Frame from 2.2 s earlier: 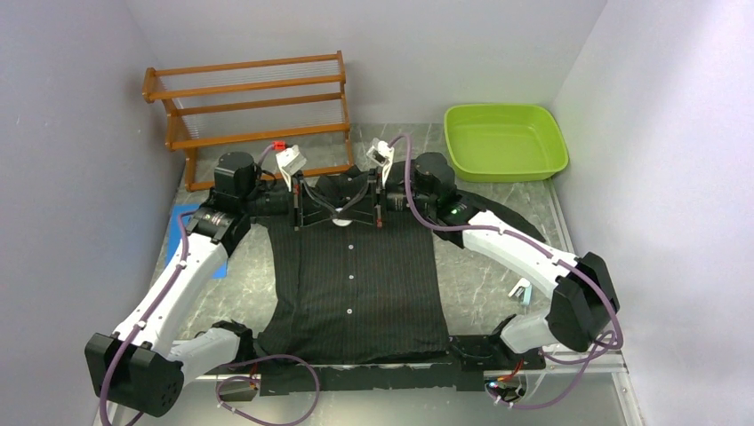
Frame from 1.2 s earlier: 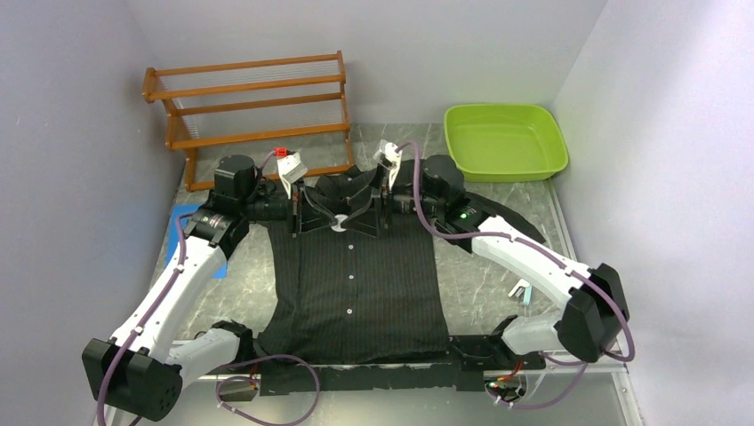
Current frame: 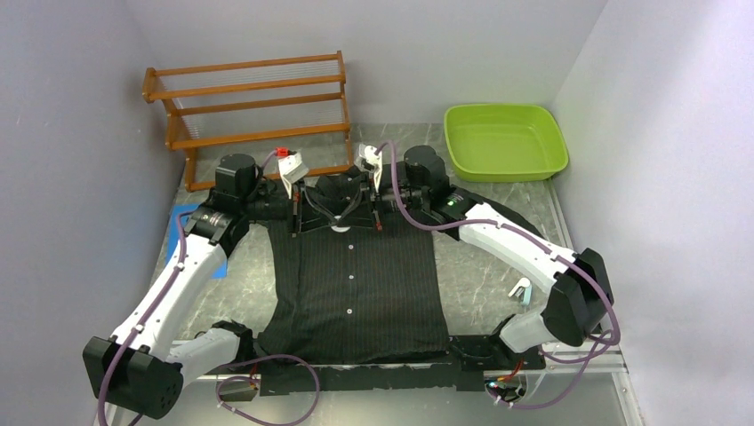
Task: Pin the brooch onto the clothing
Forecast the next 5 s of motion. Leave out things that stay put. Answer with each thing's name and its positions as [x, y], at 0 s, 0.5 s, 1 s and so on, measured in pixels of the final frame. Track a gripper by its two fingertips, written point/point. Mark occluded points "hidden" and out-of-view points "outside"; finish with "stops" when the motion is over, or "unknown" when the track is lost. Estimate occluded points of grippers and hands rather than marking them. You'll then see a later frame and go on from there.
round pinkish brooch: [341, 224] [344, 218] [344, 215] [343, 215] [349, 207] [375, 207] [374, 218] [371, 216] [370, 211] [363, 207] [361, 206]
robot's left gripper: [336, 220]/[336, 220] [339, 213]/[339, 213] [339, 212]/[339, 212] [338, 213]/[338, 213] [348, 205]/[348, 205] [373, 209]/[373, 209] [370, 220]/[370, 220] [371, 205]/[371, 205] [369, 208]/[369, 208] stops
robot's right gripper: [338, 221]/[338, 220] [343, 214]/[343, 214] [350, 231]/[361, 207] [346, 223]/[353, 198] [362, 192]/[382, 178] [381, 198]/[402, 191] [373, 208]/[388, 211] [377, 208]/[393, 208] [379, 204]/[391, 208] [366, 209]/[374, 214] [365, 207]/[370, 211]

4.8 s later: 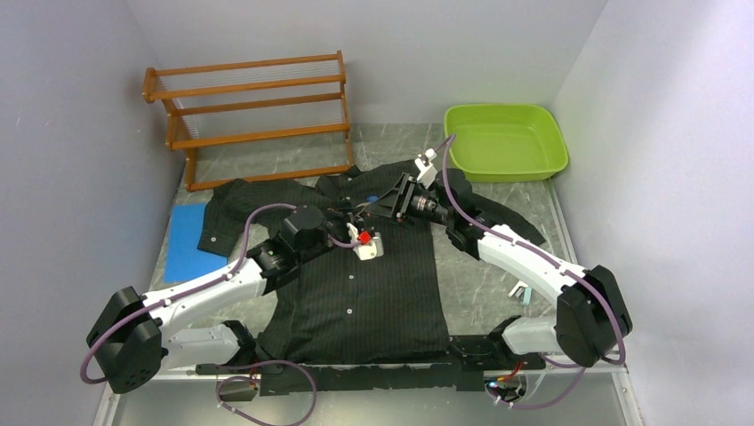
round pinkish brooch: [362, 206] [360, 205] [357, 204] [389, 214] [398, 210] [401, 204] [393, 190] [391, 192] [391, 196] [384, 193] [378, 181]
robot's left gripper: [366, 209]/[366, 209] [364, 210]/[364, 210] [365, 209]/[367, 223] [371, 184]/[384, 218] [370, 182]/[388, 205] [377, 181]/[385, 194] [388, 199]/[391, 208] [387, 199]/[389, 204] [387, 197]/[387, 198] [384, 193]/[384, 193] [375, 182]/[375, 182]
robot's right gripper: [365, 208]/[371, 212] [362, 206]/[366, 210] [364, 208]/[365, 208] [395, 215]/[395, 215] [408, 216]/[408, 216] [407, 204]/[408, 204] [400, 189]/[400, 189] [400, 191]/[400, 191] [397, 197]/[397, 197] [397, 193]/[406, 187] [382, 183]/[384, 182]

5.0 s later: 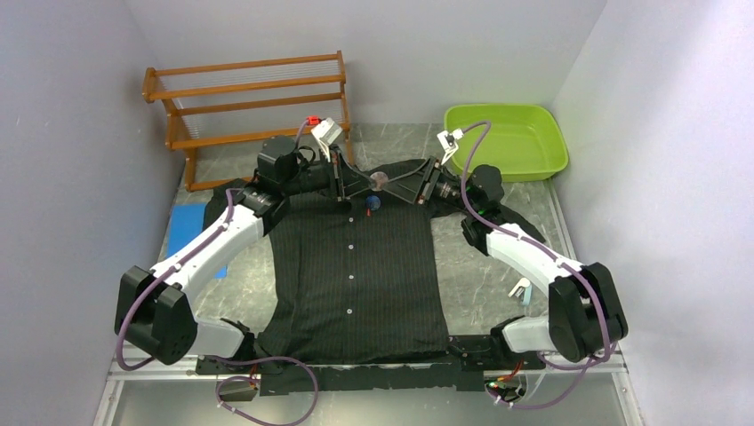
round pinkish brooch: [378, 181] [379, 178] [382, 173] [403, 217] [402, 238] [398, 256] [397, 260] [401, 256] [401, 245] stops
robot's left gripper: [375, 182]/[375, 182] [374, 180]/[374, 180] [368, 177]/[379, 187] [350, 168]/[370, 181] [350, 171]/[370, 185] [353, 174]/[373, 189] [353, 175]/[374, 191] [355, 176]/[375, 193] [355, 176]/[376, 193] [356, 178]/[377, 195] [364, 214]/[379, 220]
robot's right gripper: [382, 183]/[384, 182] [380, 180]/[380, 180] [382, 178]/[382, 178] [410, 217]/[410, 217] [403, 247]/[404, 247] [404, 260]/[404, 260] [403, 258]/[403, 258] [407, 257]/[407, 257] [410, 245]/[410, 245] stops

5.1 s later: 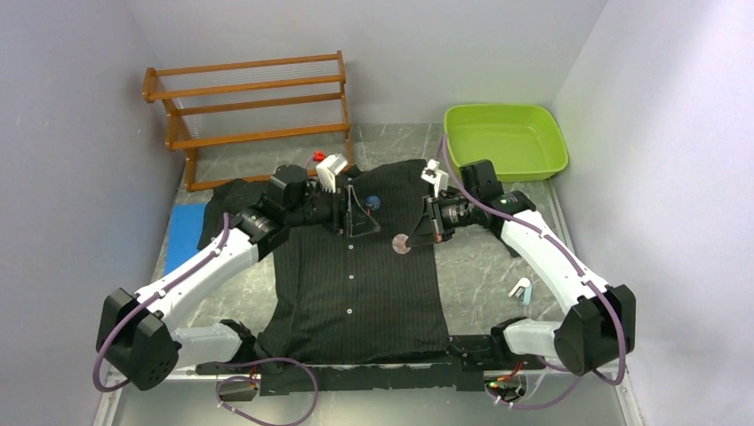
round pinkish brooch: [401, 244] [382, 240] [376, 240] [371, 239] [370, 234] [369, 227] [369, 222] [369, 222] [368, 223] [368, 221] [377, 219]
robot's left gripper: [365, 221]/[379, 226] [372, 242]/[378, 244] [372, 245]/[375, 246] [371, 245]/[375, 246] [373, 244]/[373, 244] [372, 231]/[372, 231] stops
robot's right gripper: [406, 243]/[407, 243] [387, 240]/[387, 240] [377, 241]/[378, 241] [376, 239]/[376, 239] [371, 233]/[378, 226] [369, 213]/[372, 211] [368, 207]/[370, 206] [368, 209]/[369, 208] [363, 215]/[363, 214] [363, 220]/[364, 219] [367, 220]/[368, 216]

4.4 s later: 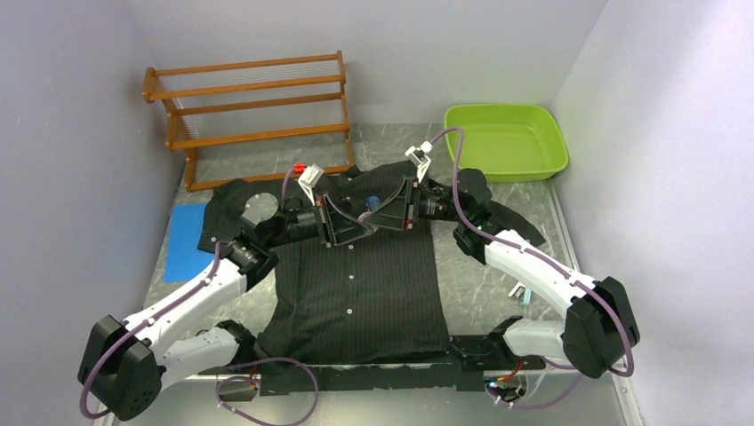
round pinkish brooch: [366, 221] [376, 219] [386, 217] [397, 216] [414, 219] [419, 220] [420, 229] [431, 229] [437, 229] [432, 231] [419, 212]
robot's left gripper: [372, 229]/[372, 229] [372, 229]/[372, 229] [371, 229]/[374, 233] [339, 246]/[361, 244] [327, 270]/[354, 273] [325, 283]/[333, 283] [307, 301]/[328, 301] [369, 270]/[391, 280] [405, 312]/[409, 316] [403, 310]/[415, 330] [385, 247]/[405, 256]
robot's right gripper: [363, 220]/[364, 218] [367, 220]/[368, 216] [368, 219]/[368, 219] [399, 210]/[400, 210] [418, 213]/[419, 213] [422, 214]/[423, 214] [419, 218]/[420, 218] [435, 224]/[436, 225] [439, 225]/[440, 226] [435, 229]/[435, 229] [420, 205]/[421, 205]

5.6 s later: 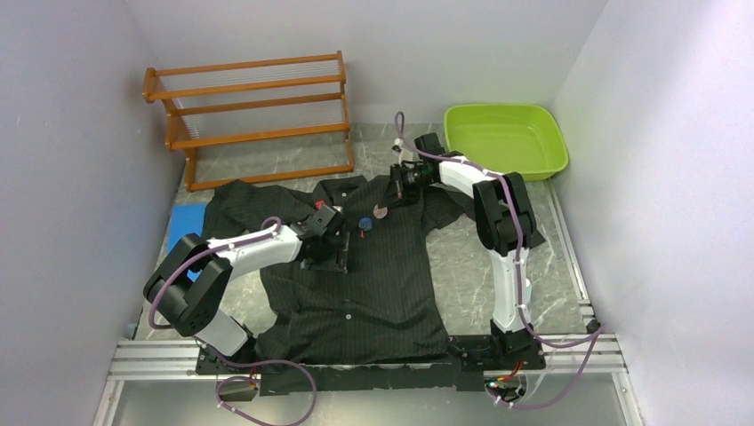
round pinkish brooch: [379, 211] [384, 216] [388, 221] [397, 220] [412, 202] [388, 214] [385, 219] [397, 219] [402, 215] [403, 210] [402, 206]
robot's right gripper: [379, 207]/[380, 207] [378, 219]/[378, 220] [387, 218]/[388, 219] [396, 217]/[397, 217] [411, 199]/[411, 199] [387, 208]/[388, 208] [384, 215]/[385, 215] [399, 216]/[399, 216] [406, 211]/[406, 211] [406, 207]/[406, 207] [399, 200]/[400, 200]

